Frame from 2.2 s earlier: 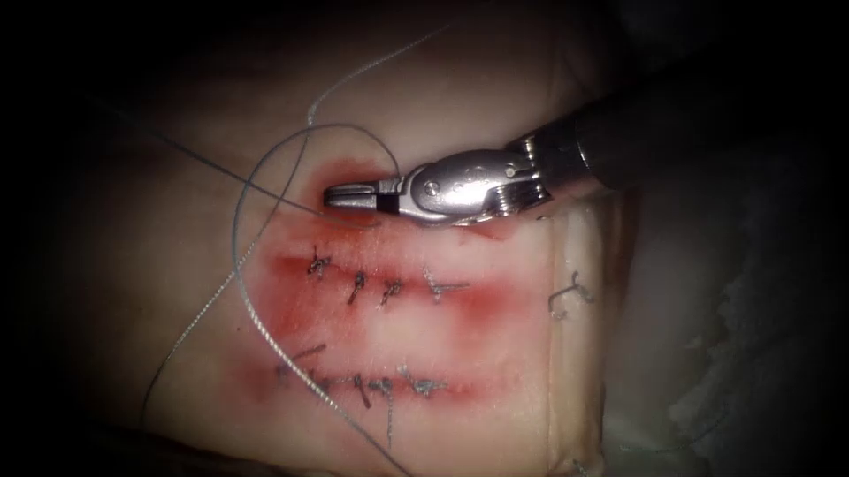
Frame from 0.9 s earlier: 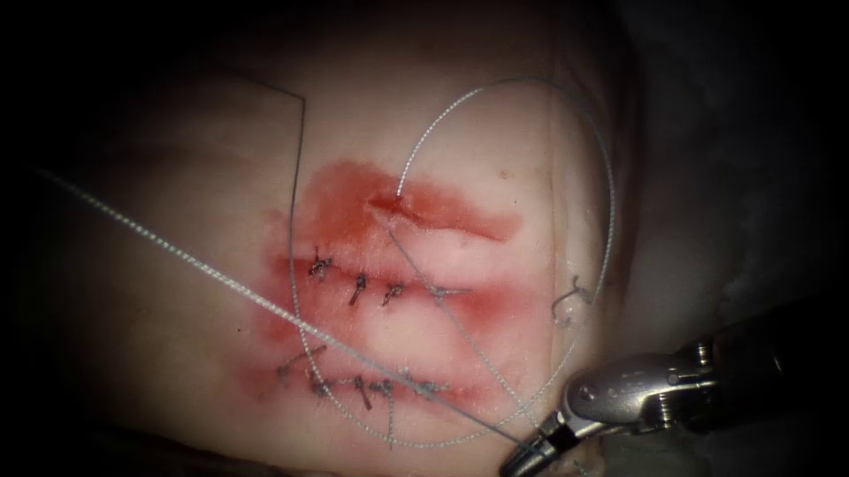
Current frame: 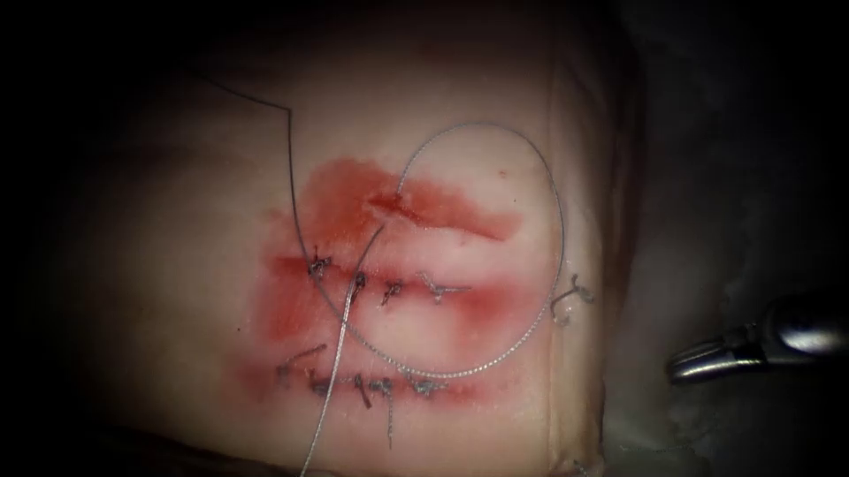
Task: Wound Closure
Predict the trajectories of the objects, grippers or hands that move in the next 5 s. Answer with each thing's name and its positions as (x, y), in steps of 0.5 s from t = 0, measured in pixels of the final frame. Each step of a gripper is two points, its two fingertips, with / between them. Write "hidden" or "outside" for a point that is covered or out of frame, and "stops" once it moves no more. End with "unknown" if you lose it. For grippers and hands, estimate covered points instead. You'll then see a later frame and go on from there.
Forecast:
grey suture thread: (391, 265) (375, 265) (358, 265) (348, 265) (352, 265) (352, 265) (356, 265) (378, 265) (438, 258) (472, 252) (452, 254)
right gripper: (667, 366)/(671, 378) (545, 356)/(533, 371) (422, 347)/(395, 364) (352, 361)/(322, 380) (350, 376)/(321, 397) (345, 395)/(321, 414) (360, 373)/(356, 378) (576, 269)/(572, 276) outside outside outside

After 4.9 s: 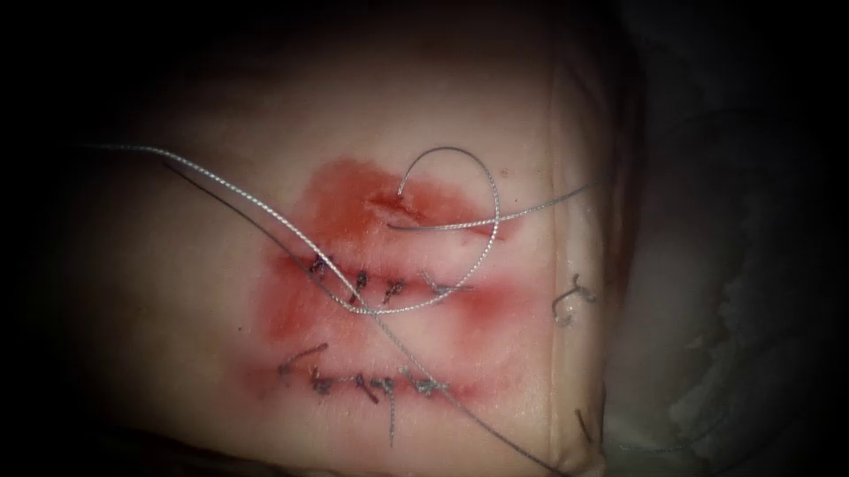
grey suture thread: (451, 252) (458, 265) (458, 265) (458, 265) (458, 265) (463, 270) (471, 276) (479, 282) (487, 283) (495, 278) (503, 273)
left gripper: outside (48, 249)/(50, 257) (51, 248)/(54, 256) (53, 248)/(56, 256) (55, 248)/(58, 256) (60, 250)/(63, 258) (62, 251)/(65, 259) stops
right gripper: outside (746, 265)/(746, 273) (594, 178)/(588, 216) (521, 188)/(525, 219) (504, 202)/(505, 220) (560, 213)/(560, 223) outside outside outside outside outside

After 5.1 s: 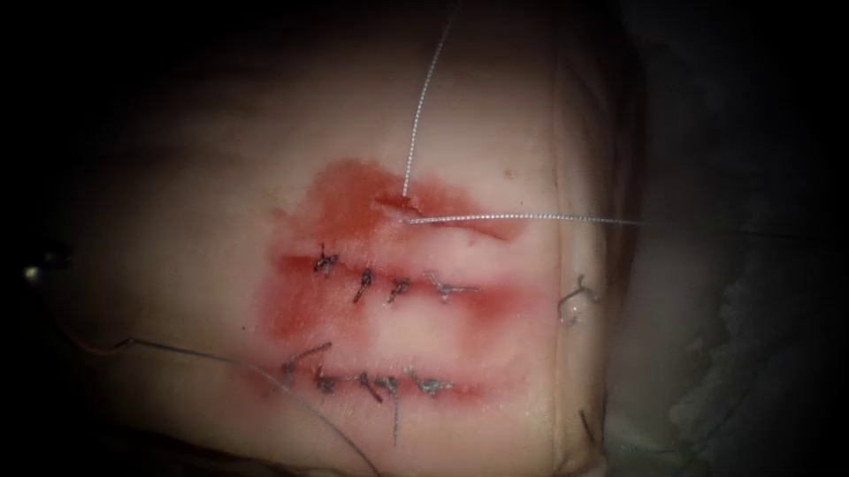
grey suture thread: (504, 272) (504, 278) (504, 280) (504, 285) (479, 271) (444, 258) (424, 247) (411, 238) stops
curved suture needle: (77, 329) (77, 329) (78, 329) (80, 330) (103, 260) (166, 233) (216, 260) stops
left gripper: (66, 253)/(69, 261) (66, 253)/(69, 261) (67, 253)/(70, 261) (70, 253)/(73, 261) (116, 217)/(117, 224) (144, 170)/(148, 211) (147, 177)/(137, 255) (154, 221)/(114, 303) (436, 341)/(444, 399) (497, 290)/(523, 333) (511, 241)/(534, 288)
right gripper: outside outside outside outside outside (705, 284)/(704, 295) (657, 278)/(655, 288) (597, 286)/(594, 295) (544, 294)/(541, 305) (533, 293)/(531, 303) (531, 298)/(529, 308)

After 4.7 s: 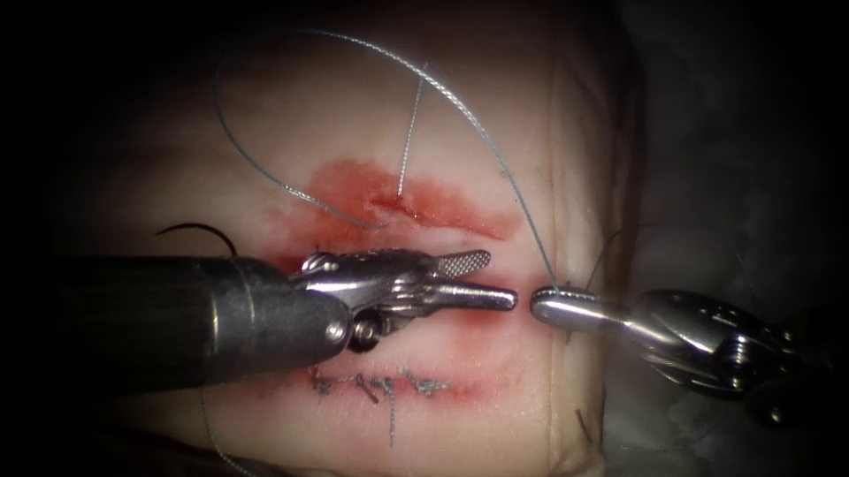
grey suture thread: (405, 238) (405, 238) (405, 238) (388, 267) (386, 295) (401, 314) (402, 319) (395, 323) (391, 325) (391, 325) (365, 319)
small knotted suture scrap: (568, 310) (564, 314) (561, 315) (542, 312) (527, 310) stops
left gripper: (491, 258)/(516, 301) (524, 229)/(545, 280) (535, 224)/(558, 272) (449, 309)/(458, 331) (398, 360)/(398, 367) outside outside outside outside (259, 475)/(255, 475) (225, 419)/(218, 423)
right gripper: (535, 294)/(532, 305) (529, 301)/(527, 310) (524, 305)/(521, 314) (583, 235)/(577, 280) (561, 165)/(554, 209) (396, 109)/(391, 120) (278, 91)/(271, 116) (278, 95)/(267, 154) (276, 120)/(265, 196) (274, 150)/(269, 223) (271, 209)/(274, 267)

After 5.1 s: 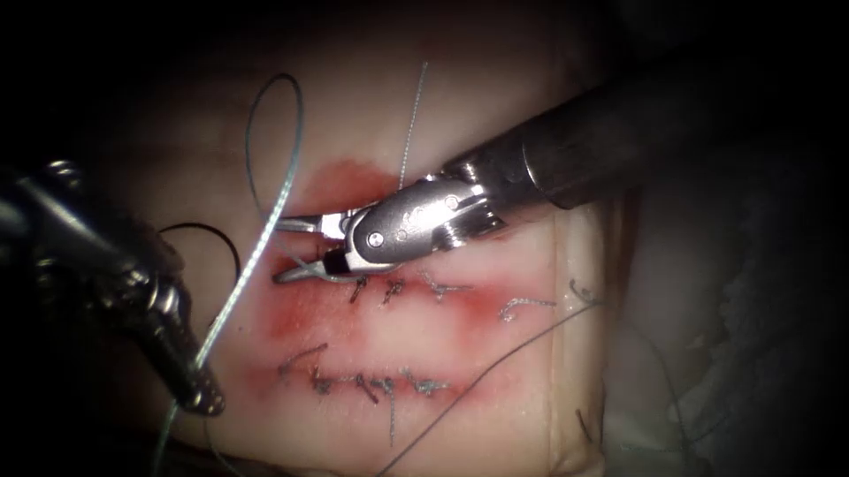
grey suture thread: (358, 318) (336, 307) (337, 321) (333, 319) (332, 318) (332, 334) (326, 327) (325, 325) (325, 319) (330, 334) (348, 295)
small knotted suture scrap: (523, 309) (515, 307) (509, 329) (538, 360) stops
left gripper: (216, 404)/(208, 409) (158, 258)/(151, 264) (124, 353)/(116, 357) (135, 302)/(127, 307) (123, 314)/(115, 319) (62, 406)/(55, 411) (33, 346)/(26, 351) (57, 370)/(49, 376) (79, 389)/(71, 394) (113, 453)/(105, 459) (101, 242)/(94, 248)
right gripper: (271, 224)/(275, 278) (271, 263)/(289, 333) (261, 276)/(280, 349) (253, 314)/(270, 363) (244, 285)/(256, 354) (252, 194)/(251, 272) (264, 180)/(258, 261) (271, 212)/(267, 289) (277, 129)/(259, 198) (257, 142)/(245, 212) (237, 249)/(258, 320)

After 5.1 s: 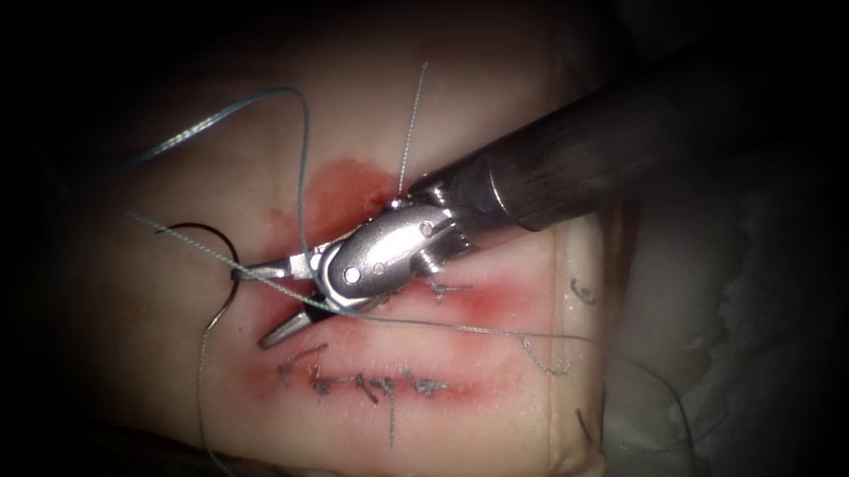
grey suture thread: (352, 285) (340, 289) (333, 295) (336, 299) (327, 271) (330, 286) (341, 299) (343, 287) (336, 278) (323, 278) (338, 325)
left gripper: (96, 186)/(89, 191) (108, 235)/(100, 240) (123, 263)/(116, 267) (131, 224)/(125, 228) (72, 150)/(65, 154) (71, 260)/(64, 264) (101, 353)/(93, 357) (144, 342)/(133, 346) (148, 277)/(133, 282) (90, 217)/(80, 223) outside
right gripper: (233, 273)/(261, 344) (223, 237)/(250, 315) (215, 220)/(241, 304) (219, 240)/(240, 319) (247, 200)/(246, 230) (239, 131)/(234, 145) (233, 106)/(231, 121) (238, 143)/(239, 157) (310, 115)/(310, 128) (316, 125)/(316, 139) (310, 134)/(310, 147)

